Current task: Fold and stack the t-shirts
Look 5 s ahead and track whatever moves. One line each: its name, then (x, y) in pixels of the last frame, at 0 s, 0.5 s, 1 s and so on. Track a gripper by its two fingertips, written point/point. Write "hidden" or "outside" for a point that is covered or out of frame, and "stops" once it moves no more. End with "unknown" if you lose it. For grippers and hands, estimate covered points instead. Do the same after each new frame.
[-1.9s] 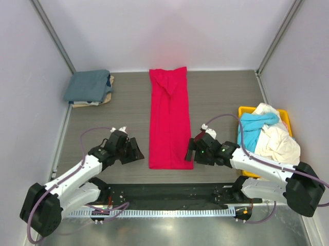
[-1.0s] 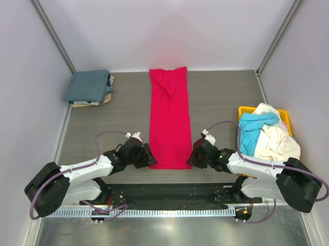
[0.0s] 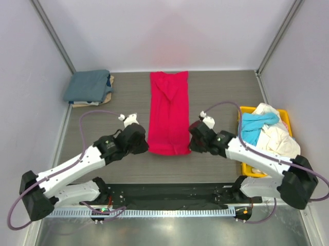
red t-shirt: (169, 114) (169, 107) stops
robot's left gripper: (148, 145)/(148, 145) (148, 113)/(148, 113) (150, 105)/(150, 105) (140, 91)/(149, 86) (142, 120)/(151, 117) (132, 129)/(142, 126) (131, 139)/(141, 136) (136, 138)/(147, 134) (140, 137)/(150, 132) (145, 134)/(153, 129) (153, 132)/(153, 132)
robot's right gripper: (190, 146)/(190, 146) (190, 113)/(190, 113) (188, 106)/(189, 106) (190, 80)/(201, 84) (171, 118)/(179, 119) (169, 106)/(177, 106) (175, 85)/(187, 85) (186, 121)/(200, 122) (186, 128)/(197, 132) (183, 126)/(191, 129) (187, 132)/(187, 132)

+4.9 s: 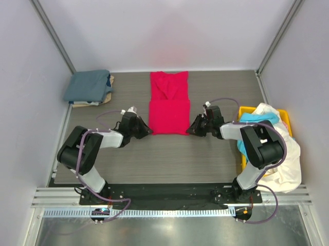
red t-shirt: (169, 103) (170, 111) (170, 123) (169, 120) (169, 115) (168, 110) (167, 107) (167, 107) (168, 107) (145, 100) (122, 92)
robot's left gripper: (152, 132)/(152, 132) (153, 137)/(153, 137) (149, 150)/(149, 150) (144, 126)/(144, 126) (145, 106)/(145, 106) (147, 91)/(147, 91) (132, 107)/(141, 101) (141, 106)/(149, 99) (151, 102)/(151, 102) (132, 86)/(132, 86) (114, 76)/(114, 76)
robot's right gripper: (187, 132)/(188, 132) (191, 136)/(191, 136) (196, 149)/(196, 149) (195, 124)/(195, 124) (194, 104)/(194, 104) (188, 88)/(190, 89) (187, 91)/(197, 96) (191, 97)/(202, 101) (192, 107)/(203, 112) (193, 102)/(205, 106) (193, 101)/(204, 105)

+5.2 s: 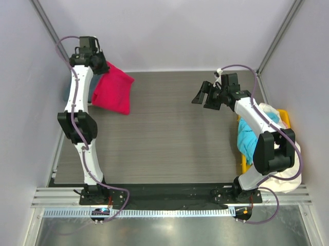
red t-shirt: (113, 90) (104, 83) (100, 80) (96, 77) (95, 78) (93, 76) (99, 77) (94, 73) (87, 75) (85, 81) (85, 81)
robot's left gripper: (108, 71)/(108, 71) (98, 65)/(98, 65) (94, 58)/(94, 58) (89, 58)/(89, 58) (87, 62)/(87, 62) (85, 52)/(85, 52) (92, 51)/(92, 51) (93, 51)/(93, 51) (61, 55)/(71, 54) (71, 59)/(87, 56) (87, 29)/(109, 31)
robot's right gripper: (193, 102)/(204, 105) (192, 102)/(203, 106) (192, 102)/(203, 106) (191, 103)/(202, 107) (190, 104)/(201, 108) (189, 107)/(199, 111) (188, 108)/(198, 113) (187, 110)/(197, 114) (185, 109)/(195, 113) (183, 108)/(193, 112) (182, 108)/(192, 112)

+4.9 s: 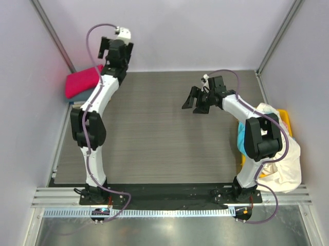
robot's left gripper: (100, 49)/(118, 52) (36, 38)/(59, 35) (47, 29)/(68, 28) (47, 41)/(65, 36) (76, 54)/(92, 46) (90, 79)/(104, 75) (97, 80)/(108, 79) (99, 82)/(99, 82) (95, 82)/(106, 81) (98, 79)/(103, 79) (100, 80)/(100, 80)

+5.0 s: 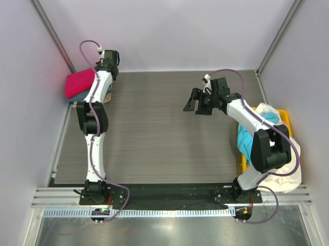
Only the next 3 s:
red t-shirt: (85, 81) (80, 84) (79, 85) (85, 85) (89, 87) stops
robot's left gripper: (100, 80)/(100, 80) (89, 79)/(89, 79) (89, 94)/(91, 93) (80, 84)/(90, 79) (92, 98)/(99, 93) (83, 80)/(98, 71) unknown

